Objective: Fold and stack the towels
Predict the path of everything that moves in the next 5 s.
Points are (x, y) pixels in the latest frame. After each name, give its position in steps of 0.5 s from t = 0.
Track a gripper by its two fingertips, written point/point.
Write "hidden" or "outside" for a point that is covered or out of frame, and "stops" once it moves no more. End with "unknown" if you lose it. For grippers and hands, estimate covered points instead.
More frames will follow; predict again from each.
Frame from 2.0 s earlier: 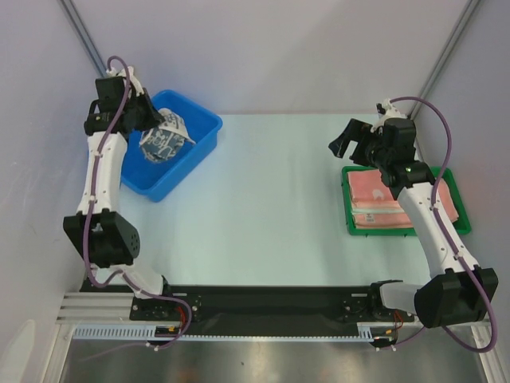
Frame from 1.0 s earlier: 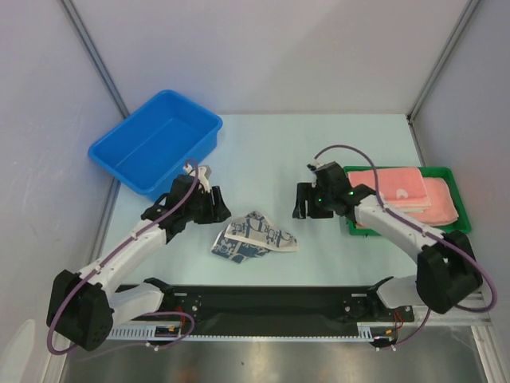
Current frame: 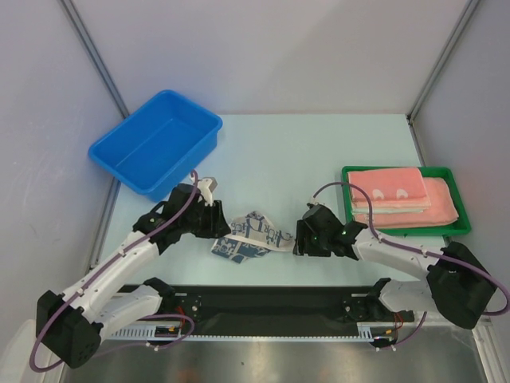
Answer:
blue patterned towel: (252, 238) (252, 238) (252, 238) (264, 199) (275, 160) (278, 159) (274, 187) (274, 165) (276, 118) (274, 163) (273, 202)
robot's left gripper: (219, 229)/(230, 230) (223, 237)/(232, 237) (229, 235)/(229, 235) (232, 227)/(232, 227) (249, 136)/(249, 136) (238, 102)/(238, 102) (233, 228)/(233, 228) (243, 153)/(243, 153) (241, 77)/(241, 77) (232, 200)/(232, 200) (221, 234)/(221, 234)
robot's right gripper: (294, 251)/(309, 252) (289, 245)/(299, 247) (295, 248)/(295, 248) (308, 230)/(308, 230) (317, 138)/(317, 138) (335, 99)/(335, 99) (318, 233)/(318, 233) (316, 146)/(316, 146) (327, 75)/(327, 75) (313, 204)/(313, 204) (308, 246)/(308, 246)

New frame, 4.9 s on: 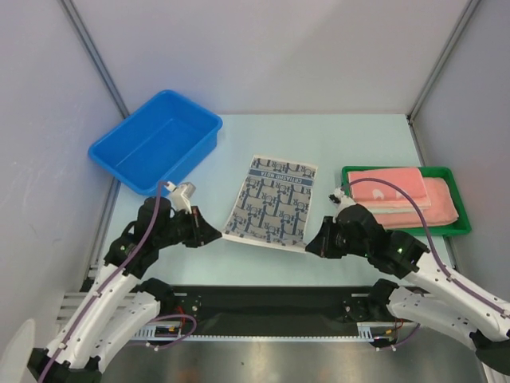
blue patterned towel: (273, 203) (276, 196) (276, 191) (275, 188) (276, 188) (276, 188) (276, 188) (276, 189) (275, 190) stops
robot's left gripper: (220, 233)/(220, 233) (238, 198)/(238, 198) (248, 162)/(248, 162) (248, 151)/(248, 151) (247, 150)/(252, 149) (232, 158)/(240, 157) (228, 206)/(236, 204) (230, 205)/(238, 203) (234, 209)/(235, 209) (232, 234)/(232, 234) (230, 211)/(238, 210)
robot's right gripper: (308, 247)/(308, 247) (320, 205)/(320, 205) (320, 174)/(320, 174) (315, 167)/(315, 167) (316, 163)/(320, 166) (319, 167)/(324, 170) (304, 215)/(311, 216) (302, 224)/(311, 225) (303, 220)/(306, 220) (312, 237)/(312, 237) (309, 216)/(317, 217)

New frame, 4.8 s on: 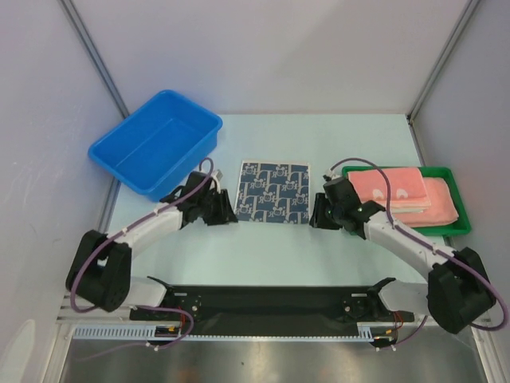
robot's left gripper: (228, 222)/(236, 220) (231, 216)/(239, 214) (232, 218)/(237, 216) (235, 220)/(235, 220) (225, 223)/(232, 222) (230, 215)/(238, 213) (231, 220)/(237, 219) (232, 225)/(239, 224) (227, 178)/(234, 175) (247, 177)/(252, 175) (247, 174)/(253, 172)
robot's right gripper: (311, 223)/(319, 223) (304, 216)/(310, 217) (308, 223)/(309, 223) (311, 233)/(311, 233) (310, 223)/(320, 225) (316, 174)/(321, 176) (320, 175)/(320, 175) (309, 167)/(311, 167) (309, 165)/(318, 166) (313, 191)/(317, 192) (316, 207)/(320, 207)

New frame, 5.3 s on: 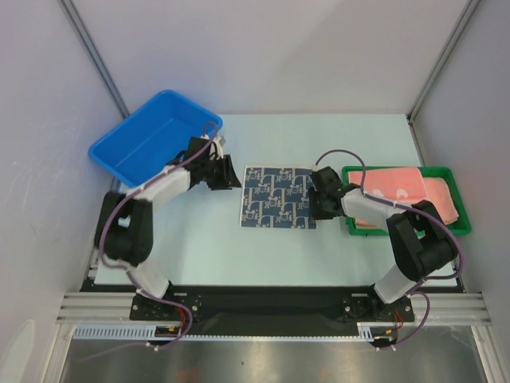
robot's left gripper: (233, 188)/(241, 187) (233, 227)/(241, 224) (239, 225)/(245, 223) (240, 224)/(241, 224) (233, 227)/(233, 227) (233, 221)/(233, 221) (238, 190)/(238, 190) (243, 175)/(243, 175) (236, 173)/(244, 170) (237, 200)/(245, 198) (242, 204)/(242, 204)
robot's right gripper: (312, 217)/(317, 217) (314, 223)/(322, 223) (311, 228)/(319, 228) (312, 228)/(316, 228) (313, 240)/(313, 240) (315, 237)/(315, 237) (317, 201)/(317, 201) (315, 187)/(315, 187) (311, 185)/(318, 186) (312, 200)/(318, 201) (314, 208)/(314, 208)

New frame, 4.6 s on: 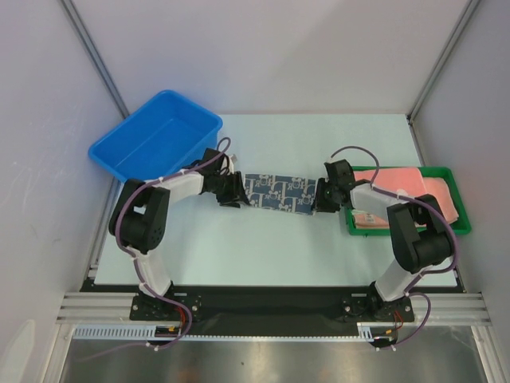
blue patterned towel: (278, 193) (277, 193) (277, 194) (277, 194) (277, 194) (277, 194) (277, 193) (289, 191) (325, 186) (354, 182) (370, 184)
robot's left gripper: (240, 206)/(249, 204) (240, 204)/(240, 204) (240, 173)/(248, 172) (252, 175)/(258, 174) (246, 157)/(252, 157) (249, 179)/(254, 179) (251, 179)/(256, 178) (228, 164)/(237, 164) (223, 178)/(233, 178) stops
robot's right gripper: (313, 208)/(317, 209) (314, 209)/(314, 209) (314, 197)/(318, 198) (314, 186)/(316, 186) (312, 185)/(320, 187) (307, 195)/(319, 200) (306, 199)/(308, 200) (313, 190)/(313, 190) (343, 167)/(343, 167) (379, 158)/(379, 158) (406, 154)/(406, 154)

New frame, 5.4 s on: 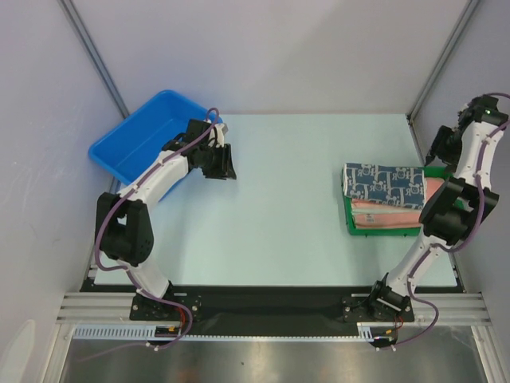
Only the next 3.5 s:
robot's left gripper: (227, 178)/(235, 177) (228, 178)/(237, 177) (229, 178)/(237, 178) (229, 178)/(238, 178) (229, 178)/(238, 178) (229, 178)/(238, 178) (222, 164)/(242, 164) (200, 149)/(224, 159)
robot's right gripper: (427, 164)/(443, 171) (411, 181)/(424, 193) (417, 190)/(425, 207) (414, 191)/(420, 208) (421, 202)/(421, 204) (423, 203)/(423, 203) (409, 162)/(426, 184) (336, 156)/(361, 162)

